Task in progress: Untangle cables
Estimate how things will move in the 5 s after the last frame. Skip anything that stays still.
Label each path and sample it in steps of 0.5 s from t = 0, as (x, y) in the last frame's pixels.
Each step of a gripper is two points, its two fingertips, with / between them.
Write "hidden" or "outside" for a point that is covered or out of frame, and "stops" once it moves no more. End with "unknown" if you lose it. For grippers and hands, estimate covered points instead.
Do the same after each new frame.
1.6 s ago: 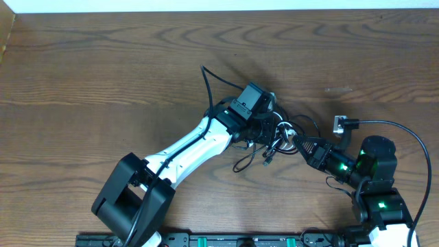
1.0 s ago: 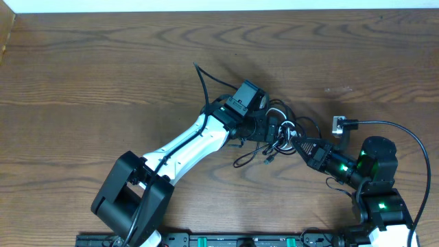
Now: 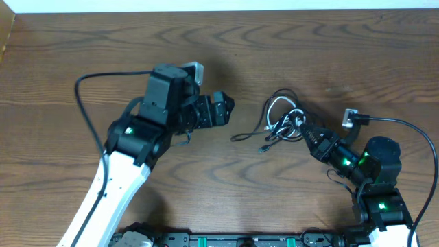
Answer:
black cable: (283, 123) (287, 113) (292, 104) (292, 105) (292, 105) (292, 106) (292, 107) (292, 108) (289, 110) stops
white cable: (285, 118) (288, 109) (292, 99) (292, 101) (292, 102) (292, 103) (292, 104) (290, 106) (285, 109) (281, 111) (280, 110)
robot's left gripper: (203, 105)/(234, 103) (173, 142)/(206, 135) (184, 153)/(207, 141) (206, 147)/(226, 132) (218, 149)/(237, 130) (219, 147)/(237, 127) (221, 150)/(238, 128) (237, 148)/(251, 123) (247, 136)/(257, 110) (266, 138)/(274, 111) (270, 124)/(270, 122)
robot's right gripper: (302, 126)/(302, 126) (306, 112)/(306, 112) (307, 106)/(307, 106) (307, 106)/(307, 106) (305, 107)/(305, 107) (305, 107)/(305, 107) (305, 108)/(305, 108) (305, 109)/(305, 109) (298, 113)/(298, 113) (295, 116)/(295, 116) (290, 121)/(290, 121)

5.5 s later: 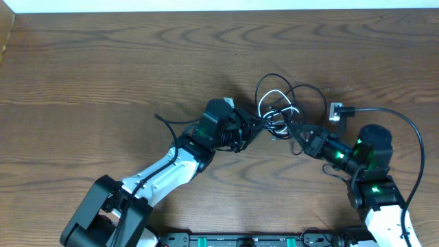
black cable: (287, 112) (292, 110) (283, 108) (282, 114) (284, 118) (285, 120) (285, 120) (285, 120) (285, 124) (285, 128) (284, 128)
white cable: (278, 113) (287, 110) (275, 110) (277, 116) (280, 121) (281, 122) (281, 123) (281, 123) (282, 128) (282, 133) (282, 131)
robot's left gripper: (266, 124)/(266, 123) (267, 112)/(268, 112) (256, 109)/(257, 108) (260, 115)/(261, 115) (263, 118)/(263, 118) (263, 119)/(264, 119) (263, 119)/(264, 119) (263, 119)/(264, 119) (264, 121)/(265, 121) (268, 127)/(268, 127) (267, 129)/(268, 130)
robot's right gripper: (291, 127)/(291, 127) (309, 138)/(312, 141) (297, 130)/(310, 138) (296, 123)/(306, 124) (305, 125)/(311, 127) (309, 130)/(317, 134) (303, 131)/(308, 132) (300, 122)/(310, 120) (294, 118)/(306, 114) (289, 121)/(294, 119) (294, 107)/(294, 107)

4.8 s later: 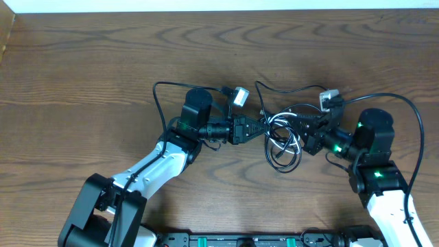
white cable: (283, 132) (282, 130) (279, 129) (276, 127) (276, 126) (276, 127) (276, 128) (277, 125) (279, 126) (281, 131) (282, 135)
robot's right gripper: (289, 118)/(289, 118) (296, 110)/(296, 110) (286, 126)/(289, 122) (272, 122)/(277, 124) (280, 108)/(286, 112) (277, 101)/(279, 102) (263, 109)/(271, 113) (271, 109)/(282, 114) (281, 120)/(300, 120) (275, 122)/(298, 115) (273, 126)/(294, 113)

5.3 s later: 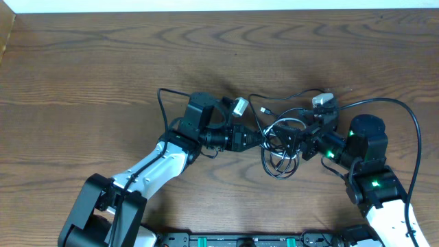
black cable: (283, 136) (282, 138) (280, 137) (277, 131) (263, 119) (255, 112) (258, 110) (264, 110) (270, 110) (275, 113) (281, 117)
white cable: (283, 138) (280, 143) (276, 147) (273, 136) (255, 130) (248, 123) (255, 118) (265, 115) (275, 112) (280, 113) (285, 114)
robot's left gripper: (264, 140)/(265, 140) (263, 143)/(264, 144) (264, 143)/(264, 143) (260, 136)/(261, 136) (235, 138)/(236, 138) (220, 136)/(221, 135) (251, 118)/(252, 117) (257, 119)/(257, 118) (259, 121)/(260, 120) (275, 118)/(275, 118) (264, 114)/(264, 114)
robot's right gripper: (274, 127)/(297, 113) (275, 141)/(298, 129) (275, 149)/(276, 147) (271, 133)/(271, 133) (304, 112)/(304, 112) (331, 100)/(331, 98) (303, 113)/(305, 111) (283, 126)/(296, 126) (276, 125)/(293, 125) (301, 125)/(317, 131) (309, 125)/(329, 134)

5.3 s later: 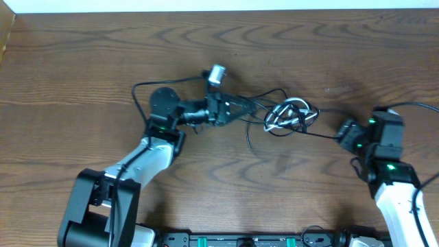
black cable: (285, 119) (268, 109) (271, 121) (276, 127) (278, 126) (279, 123) (281, 117) (285, 120) (282, 123) (278, 121) (278, 121)
white cable: (288, 115) (269, 111) (269, 121) (270, 125) (271, 123) (272, 120) (273, 116) (276, 115) (264, 117) (261, 113) (261, 113)
robot's left gripper: (252, 105)/(252, 105) (237, 95)/(237, 95) (258, 111)/(258, 111) (259, 111)/(259, 111) (260, 105)/(260, 105) (261, 101)/(261, 100) (273, 104)/(272, 104) (272, 104)/(272, 103) (251, 110)/(254, 106) (203, 139)/(225, 127) (222, 109)/(248, 108)
robot's right gripper: (344, 124)/(367, 138) (324, 120)/(350, 129) (307, 121)/(321, 113) (291, 126)/(299, 123) (292, 126)/(309, 123) (275, 122)/(294, 120) (270, 113)/(287, 115) (299, 114)/(319, 122) (319, 105)/(343, 114) (321, 109)/(346, 116) (318, 113)/(343, 119)

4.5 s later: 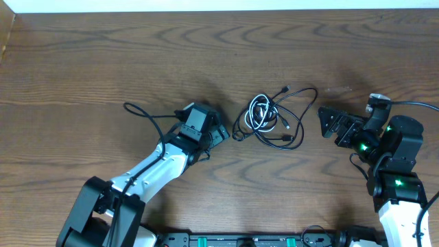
black cable: (278, 121) (278, 121) (279, 121) (283, 128) (280, 132) (278, 133) (278, 134) (277, 134) (274, 139) (274, 139) (269, 134)
white cable: (261, 113) (261, 113) (264, 113) (270, 117) (270, 117) (270, 117) (269, 118) (269, 119) (274, 127) (272, 130) (272, 138)
robot's left gripper: (203, 139)/(225, 127) (222, 109)/(248, 108) (251, 124)/(258, 125) (264, 120)/(265, 120) (260, 122)/(262, 122) (260, 122)/(262, 122) (261, 122)/(262, 122) (259, 123)/(262, 124) (251, 122)/(271, 126) (240, 130)/(260, 131) (219, 122)/(239, 117)
robot's right gripper: (321, 109)/(346, 116) (318, 113)/(343, 119) (316, 120)/(340, 128) (303, 125)/(325, 124) (301, 131)/(309, 135) (278, 125)/(284, 133) (276, 122)/(280, 128) (274, 117)/(274, 117) (277, 118)/(277, 118) (282, 127)/(282, 127) (283, 164)/(287, 165)

